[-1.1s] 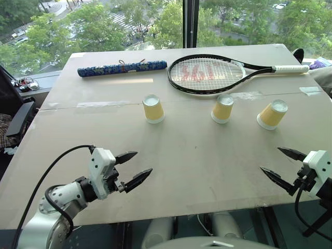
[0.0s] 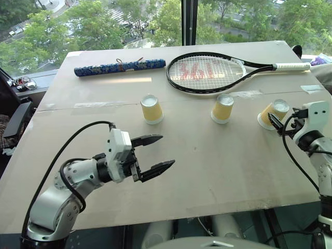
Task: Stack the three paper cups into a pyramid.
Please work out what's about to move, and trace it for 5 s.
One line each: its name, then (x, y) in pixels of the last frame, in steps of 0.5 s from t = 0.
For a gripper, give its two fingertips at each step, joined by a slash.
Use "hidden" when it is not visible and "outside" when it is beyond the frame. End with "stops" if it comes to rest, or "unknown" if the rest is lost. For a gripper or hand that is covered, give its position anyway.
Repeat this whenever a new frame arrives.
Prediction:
yellow paper cup: (272, 115) (250, 121) (221, 130) (197, 131) (193, 130) stops
yellow paper cup: (222, 109) (222, 109) (222, 109) (225, 108) (225, 108) (225, 108) (225, 110) (221, 122) (214, 135) (215, 133) (215, 132)
left gripper: (163, 136)/(175, 160) (157, 143)/(170, 167) (150, 150)/(163, 174) (134, 157)/(148, 180) (132, 152)/(147, 175) (134, 147)/(149, 169) (135, 145)/(150, 168) (137, 145)/(152, 167) (137, 143)/(152, 166) (136, 140)/(151, 161) (136, 137)/(150, 157)
right gripper: (287, 107)/(268, 113) (260, 113)/(245, 120) (228, 120)/(217, 132) (203, 120)/(194, 133) (213, 104)/(201, 122) (226, 95)/(213, 112) (231, 98)/(219, 108) (227, 110)/(216, 122) (218, 122)/(209, 137) (223, 122)/(214, 139) (227, 121)/(218, 142)

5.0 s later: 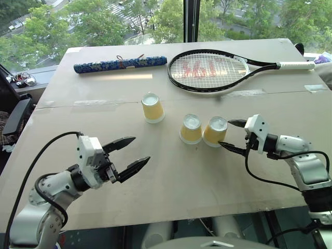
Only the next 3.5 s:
yellow paper cup: (153, 108) (155, 108) (158, 107) (161, 105) (179, 100) (206, 105) (209, 109) (205, 109)
left gripper: (136, 137)/(150, 157) (130, 124)/(147, 138) (135, 109)/(151, 120) (155, 99)/(168, 108) (173, 96)/(185, 104) (202, 100)/(212, 111) (198, 101)/(208, 118) (161, 109)/(174, 123)
right gripper: (227, 121)/(218, 142) (234, 120)/(225, 145) (242, 118)/(230, 147) (250, 114)/(233, 144) (263, 121)/(244, 148) (281, 135)/(262, 159) (283, 137)/(264, 160) (279, 133)/(261, 156)

